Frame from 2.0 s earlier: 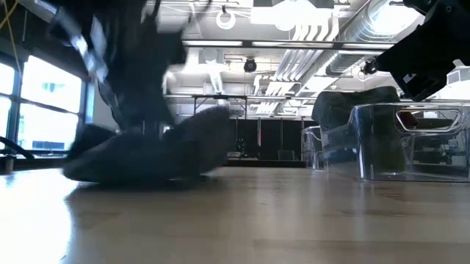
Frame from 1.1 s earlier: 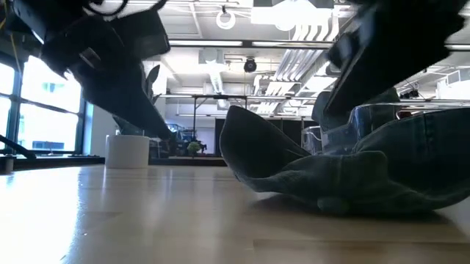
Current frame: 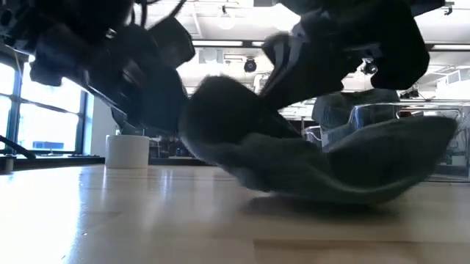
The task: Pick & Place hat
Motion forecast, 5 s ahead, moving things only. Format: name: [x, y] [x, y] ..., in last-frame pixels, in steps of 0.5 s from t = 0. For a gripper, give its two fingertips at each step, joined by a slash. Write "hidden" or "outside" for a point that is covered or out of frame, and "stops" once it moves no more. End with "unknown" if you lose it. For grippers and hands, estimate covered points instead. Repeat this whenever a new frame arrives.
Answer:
dark green baseball cap: [314, 147] [322, 136] [306, 155] [303, 159] [303, 159] [303, 159] [305, 151] [300, 144] [283, 143] [286, 140] [303, 128]
robot's left gripper: [223, 140]/[223, 140] [246, 135]/[246, 135] [215, 180]/[215, 180] [155, 164]/[155, 164] [187, 104]/[186, 104] [243, 170]/[198, 205] [209, 189]/[199, 197] [173, 162]/[170, 163] [195, 107]/[173, 105] [298, 87]/[291, 87] [262, 173]/[258, 182]
robot's right gripper: [257, 113]/[256, 113] [251, 86]/[250, 86] [252, 133]/[249, 130] [324, 63]/[296, 71] [435, 197]/[359, 166] [364, 180]/[361, 179] [411, 128]/[407, 127] [415, 116]/[413, 116] [373, 120]/[371, 119] [384, 111]/[382, 110] [389, 75]/[389, 75]

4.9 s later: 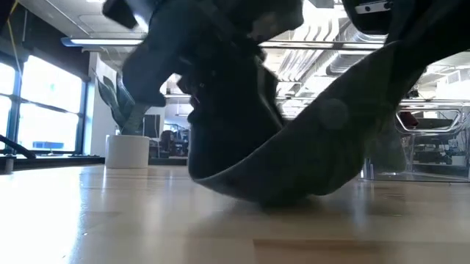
dark green baseball cap: [303, 132] [303, 111] [300, 145] [306, 151] [312, 158] [314, 66] [371, 48] [375, 62] [382, 72] [378, 111] [368, 125]
robot's left gripper: [296, 168]/[291, 176] [235, 129]/[234, 135] [279, 150]/[283, 156] [239, 76]/[243, 82] [160, 132]/[161, 142] [133, 126]/[132, 137] [148, 121]/[147, 131] [150, 123]/[149, 133] [150, 124]/[149, 134] [151, 123]/[150, 133] [154, 124]/[153, 133]
robot's right gripper: [380, 76]/[379, 76] [396, 73]/[395, 73] [407, 116]/[400, 116] [405, 77]/[351, 85] [327, 197]/[305, 184] outside outside [378, 18]/[377, 19] [375, 10]/[375, 10] [367, 65]/[366, 64] [360, 83]/[358, 79]

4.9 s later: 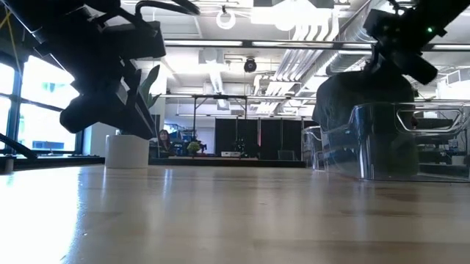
dark green baseball cap: [367, 123] [369, 131] stops
robot's left gripper: [153, 124]/[152, 134] [154, 125]/[154, 134] [157, 124]/[156, 134] [163, 125]/[163, 134] [175, 132]/[172, 137] [223, 103]/[223, 103] [188, 85]/[188, 85] [145, 66]/[145, 66] [118, 60]/[118, 60] [121, 66]/[121, 66] [121, 67]/[121, 67]
robot's right gripper: [362, 86]/[361, 84] [356, 54]/[358, 56] [350, 105]/[350, 105] [332, 74]/[332, 74] [400, 1]/[399, 2] [377, 34]/[377, 34] [376, 64]/[376, 64] stops

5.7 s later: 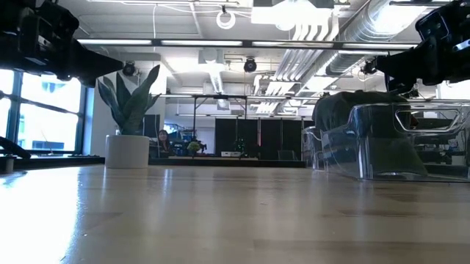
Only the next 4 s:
robot's right gripper: [376, 66]/[375, 66] [380, 34]/[379, 34] [381, 57]/[380, 58] [378, 67]/[377, 67] stops

